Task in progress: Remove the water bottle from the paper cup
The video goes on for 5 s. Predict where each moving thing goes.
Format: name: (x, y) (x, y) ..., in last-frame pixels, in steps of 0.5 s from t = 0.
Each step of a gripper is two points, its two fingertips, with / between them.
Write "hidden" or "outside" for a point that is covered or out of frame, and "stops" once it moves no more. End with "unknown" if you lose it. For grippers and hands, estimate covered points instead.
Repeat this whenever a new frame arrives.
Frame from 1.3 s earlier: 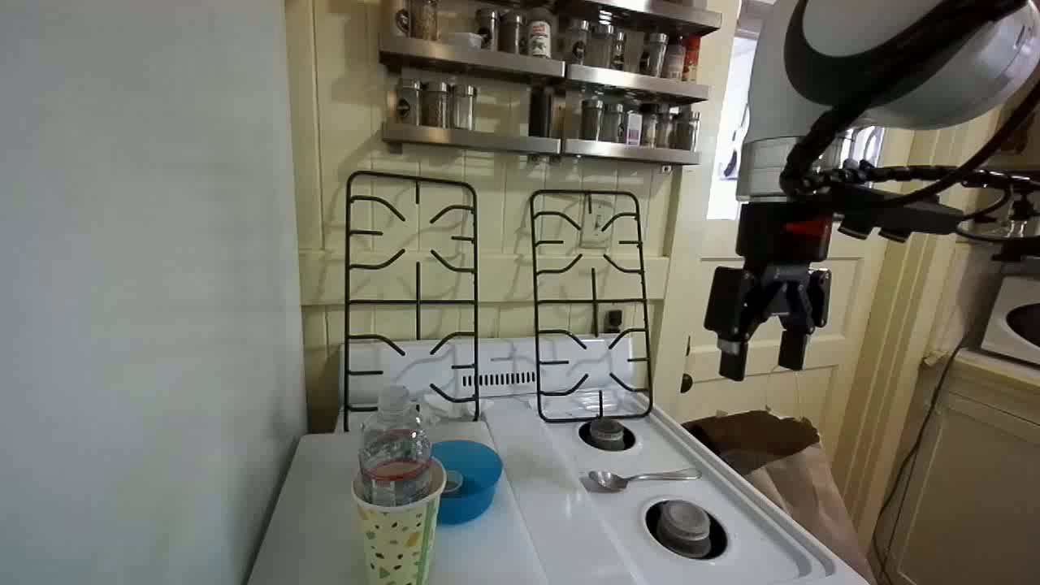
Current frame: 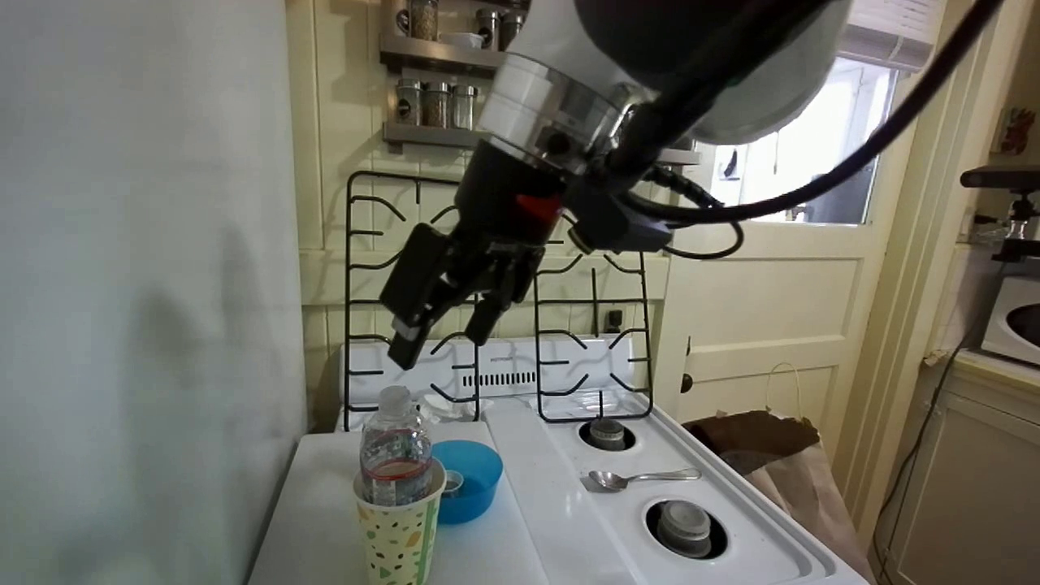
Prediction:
gripper: (474, 339)/(407, 360) (425, 374)/(362, 406) (404, 387)/(369, 412) (418, 376)/(392, 397) (425, 392)/(410, 406) (413, 379)/(398, 392) (393, 280)/(375, 287) (417, 344)/(372, 367) (417, 391)/(365, 424) (414, 396)/(377, 420) (414, 394)/(389, 416)

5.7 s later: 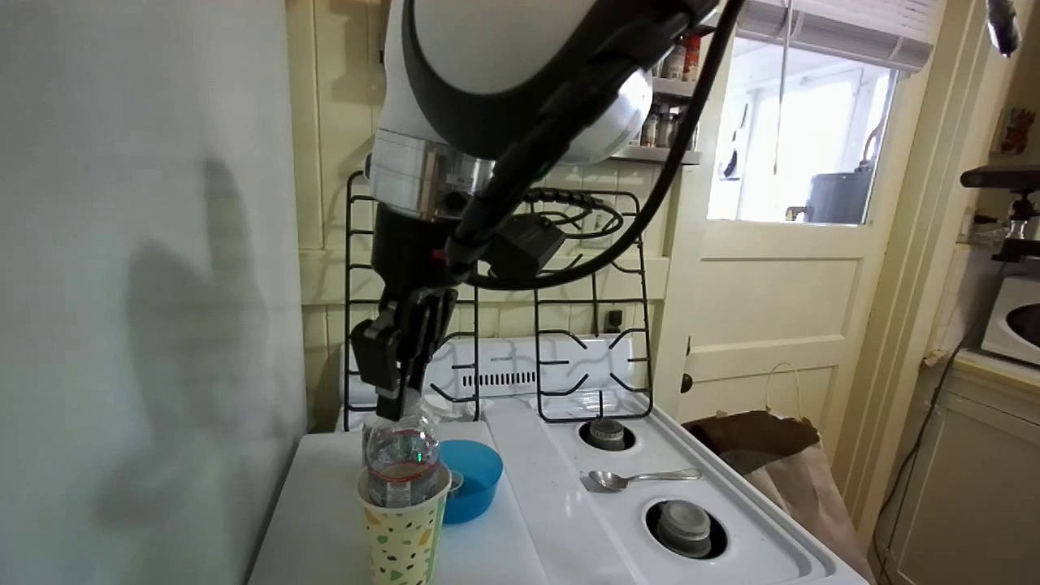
clear plastic water bottle: (403, 465) (392, 428) (393, 377) (410, 398) (408, 427) (460, 437) (526, 445) (569, 449) (577, 452) (537, 458) (482, 458)
patterned paper cup: (403, 526) (391, 493) (389, 451) (407, 480) (406, 517) (461, 505) (524, 500) (566, 500) (580, 503) (557, 513) (507, 516)
gripper: (407, 395)/(391, 412) (400, 363)/(382, 377) (393, 297)/(375, 304) (420, 322)/(404, 330) (415, 349)/(399, 358) (461, 363)/(447, 375) (540, 382)/(531, 398) (572, 384)/(565, 401) (587, 383)/(582, 401) (541, 397)/(532, 414) (447, 376)/(431, 389)

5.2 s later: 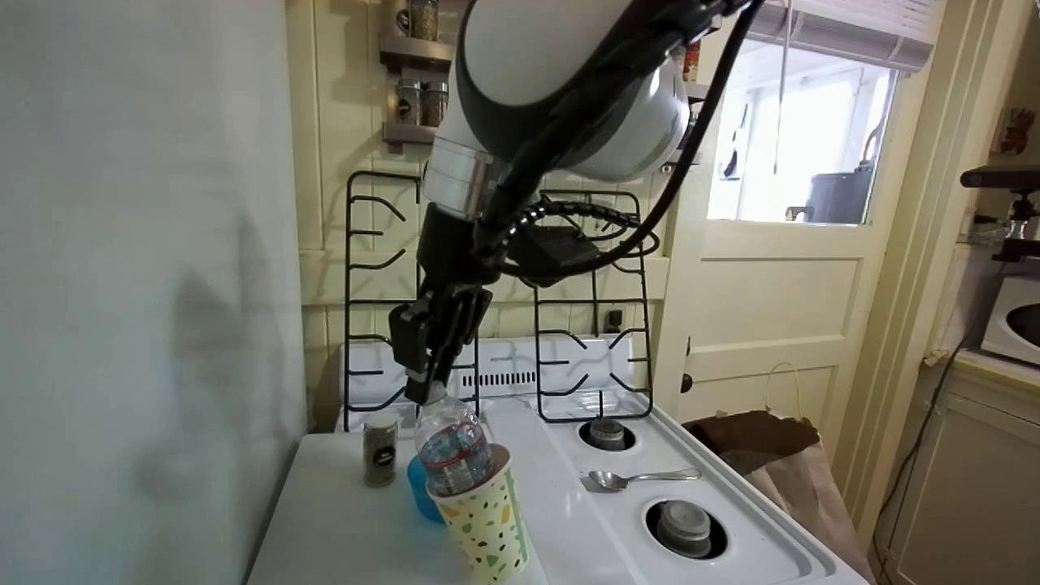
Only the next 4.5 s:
clear plastic water bottle: (457, 457) (516, 443) (576, 429) (632, 417) (634, 434) (636, 450) (631, 467) (590, 483) (549, 500) (526, 509)
patterned paper cup: (481, 515) (532, 502) (583, 489) (631, 477) (637, 494) (643, 510) (646, 524) (625, 516) (604, 508) (593, 504)
gripper: (434, 385)/(418, 397) (489, 392)/(478, 403) (557, 368)/(552, 377) (636, 349)/(633, 359) (663, 377)/(661, 389) (647, 394)/(646, 409) (607, 390)/(603, 404) (503, 437)/(495, 454) (432, 463)/(414, 488) (433, 431)/(393, 469)

